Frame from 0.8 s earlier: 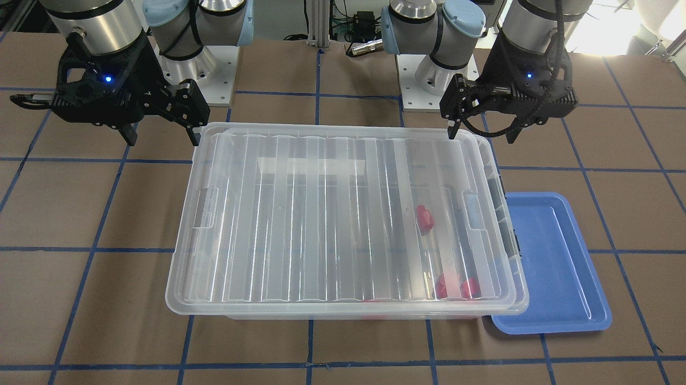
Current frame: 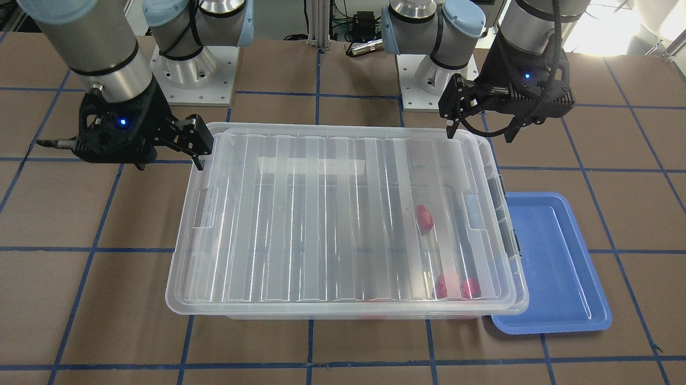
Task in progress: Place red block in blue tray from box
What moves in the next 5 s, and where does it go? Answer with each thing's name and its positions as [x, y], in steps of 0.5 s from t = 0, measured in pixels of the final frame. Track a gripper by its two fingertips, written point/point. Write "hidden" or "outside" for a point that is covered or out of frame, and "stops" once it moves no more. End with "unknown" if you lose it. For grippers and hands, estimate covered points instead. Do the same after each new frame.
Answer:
clear plastic box lid: [343, 215] [329, 215] [315, 215] [287, 215] [248, 215] [231, 215] stops
robot's left gripper: [503, 140]/[451, 136] [503, 139]/[451, 135] [503, 139]/[450, 135] [503, 139]/[450, 135] [503, 139]/[450, 135] [501, 141]/[449, 137] [483, 177]/[437, 174] [462, 192]/[422, 192] [450, 201]/[414, 204] [443, 210]/[409, 214] [439, 218]/[410, 223]
robot's right gripper: [199, 164]/[146, 164] [209, 201]/[161, 202] [189, 207]/[142, 208] [138, 211]/[90, 210] [102, 210]/[53, 208] [86, 209]/[38, 205] [78, 193]/[26, 189] [97, 145]/[37, 141] [163, 135]/[105, 132] [183, 138]/[126, 134] [178, 137]/[120, 133]

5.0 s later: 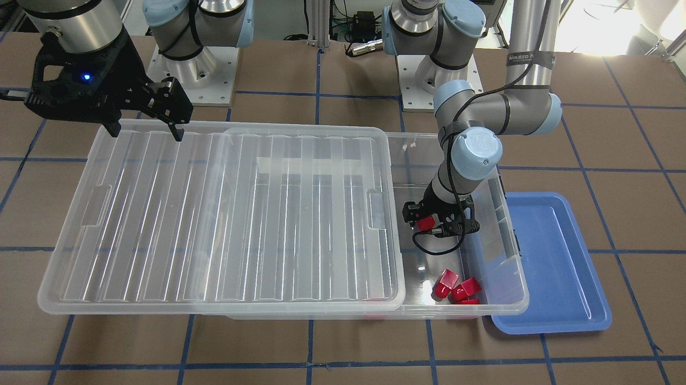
clear plastic box lid: [230, 215] [230, 215] [230, 215] [230, 215] [230, 215] [230, 215] [230, 215] [243, 215] [281, 215] [314, 215] [336, 215]
red block: [426, 222] [438, 218] [464, 216] [516, 221] [568, 226] [568, 230] [556, 233] [548, 235] stops
robot's left gripper: [439, 219]/[410, 223] [436, 222]/[423, 224] [462, 205]/[447, 208] [528, 196]/[511, 198] [582, 222]/[567, 221] [561, 239]/[547, 237] [560, 240]/[544, 238] [586, 223]/[550, 219] [548, 182]/[499, 178] [516, 152]/[461, 147] [510, 145]/[455, 140]
robot's right gripper: [178, 137]/[120, 133] [179, 135]/[121, 131] [181, 132]/[125, 128] [172, 134]/[114, 132] [56, 142]/outside [47, 159]/outside [69, 179]/[22, 179] [82, 181]/[35, 181] [123, 186]/[77, 185] [166, 187]/[121, 184] [178, 187]/[131, 185]

